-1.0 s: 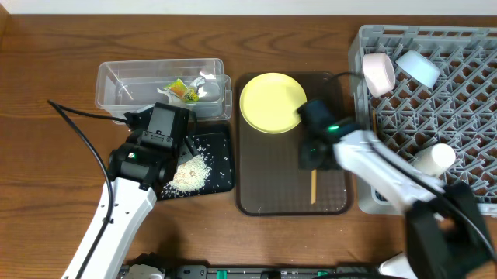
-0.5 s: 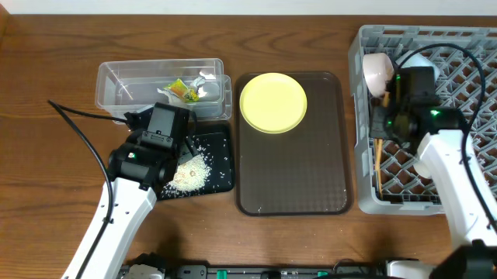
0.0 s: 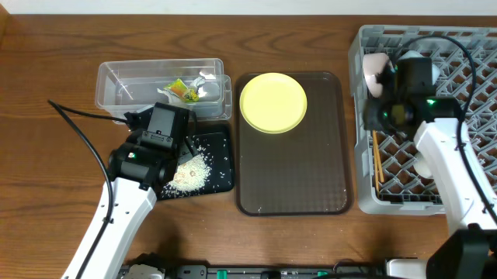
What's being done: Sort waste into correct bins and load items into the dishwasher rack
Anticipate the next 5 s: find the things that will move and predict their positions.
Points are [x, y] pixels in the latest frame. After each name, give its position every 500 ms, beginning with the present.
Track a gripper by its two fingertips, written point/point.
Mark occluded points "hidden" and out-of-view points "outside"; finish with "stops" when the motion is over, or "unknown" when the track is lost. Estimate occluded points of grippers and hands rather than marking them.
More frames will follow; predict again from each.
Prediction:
yellow plate: [273, 102] [273, 102] [274, 104] [335, 96] [396, 88] [424, 94] [408, 115] stops
robot's left gripper: [148, 156]/[181, 140] [148, 156]/[181, 140] [148, 156]/[181, 140] [148, 157]/[181, 141] [148, 157]/[181, 140] [148, 157]/[181, 140] [147, 157]/[182, 139] [164, 137]/[203, 130] [153, 166]/[195, 164] [140, 177]/[186, 177] [140, 177]/[186, 177]
robot's right gripper: [365, 116]/[382, 117] [305, 104]/[322, 104] [301, 118]/[307, 119] [325, 127]/[325, 127] [436, 80]/[436, 80] [479, 95]/[479, 95] [411, 96]/[441, 95] [364, 99]/[407, 97] [369, 128]/[412, 131] [374, 184]/[419, 185] [372, 193]/[417, 195]

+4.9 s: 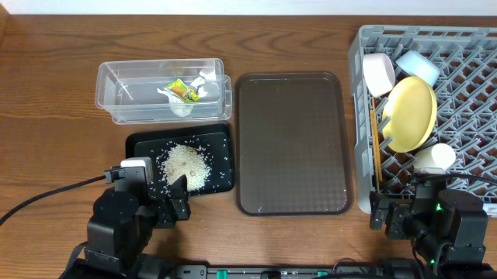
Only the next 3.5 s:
robot's left gripper: [140, 177]/[186, 177] [140, 178]/[186, 177] [140, 178]/[186, 177] [140, 178]/[186, 177] [134, 175]/[179, 173] [135, 160]/[178, 160] stops
robot's right gripper: [372, 195]/[416, 197] [373, 169]/[419, 165] [358, 162]/[402, 156] stops

